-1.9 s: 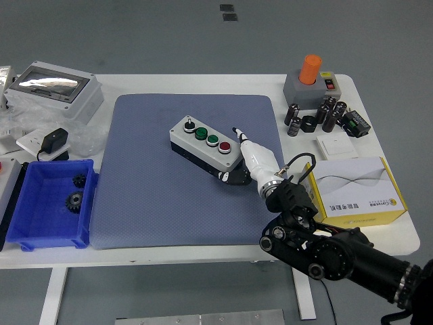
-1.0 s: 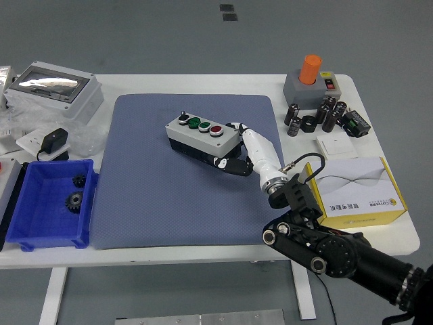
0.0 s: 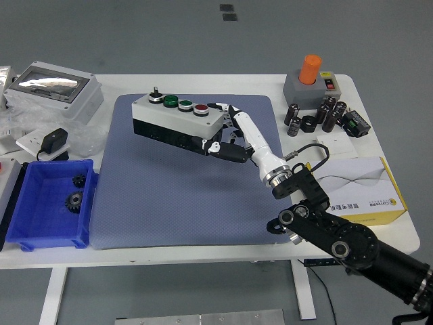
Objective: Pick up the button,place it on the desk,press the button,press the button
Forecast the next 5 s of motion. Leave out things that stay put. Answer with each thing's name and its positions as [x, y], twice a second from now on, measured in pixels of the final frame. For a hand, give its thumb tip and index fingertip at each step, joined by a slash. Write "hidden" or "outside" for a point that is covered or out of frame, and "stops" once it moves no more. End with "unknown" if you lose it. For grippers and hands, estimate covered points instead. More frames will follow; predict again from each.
grey push-button control box: [178, 123] [142, 168] [156, 179] [162, 184] [166, 185] [168, 185] stops
grey block with orange cylinder: [306, 85] [306, 85] [306, 85] [306, 76] hidden hidden hidden hidden hidden hidden hidden
white and black robot hand: [194, 142]/[208, 105] [165, 188]/[165, 139] [174, 197]/[174, 152] [183, 202]/[181, 160] [191, 203]/[188, 162] [196, 202]/[190, 156] [212, 171]/[211, 118] [223, 153]/[223, 100] [210, 186]/[198, 167] [210, 177]/[195, 168] [208, 190]/[194, 173]

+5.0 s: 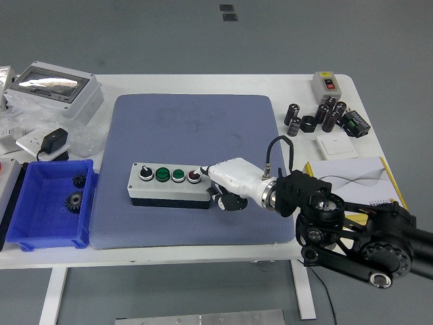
white and black robot hand: [208, 190]/[194, 173] [196, 162]/[176, 146] [252, 99]/[247, 77] [361, 73]/[378, 47] [432, 76]/[426, 46] [432, 66]/[415, 58] [421, 69]/[403, 62] [416, 71]/[396, 65] [415, 71]/[395, 65] [413, 69]/[393, 63] [412, 68]/[393, 63]

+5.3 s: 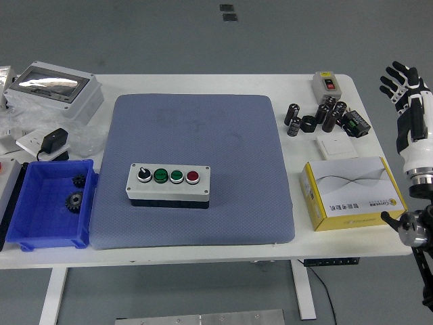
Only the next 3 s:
white and black robot hand: [412, 68]/[394, 63] [395, 67]/[378, 61] [384, 66]/[367, 61] [391, 69]/[374, 63] [388, 68]/[371, 62] [374, 64]/[358, 58] [348, 62]/[337, 56]

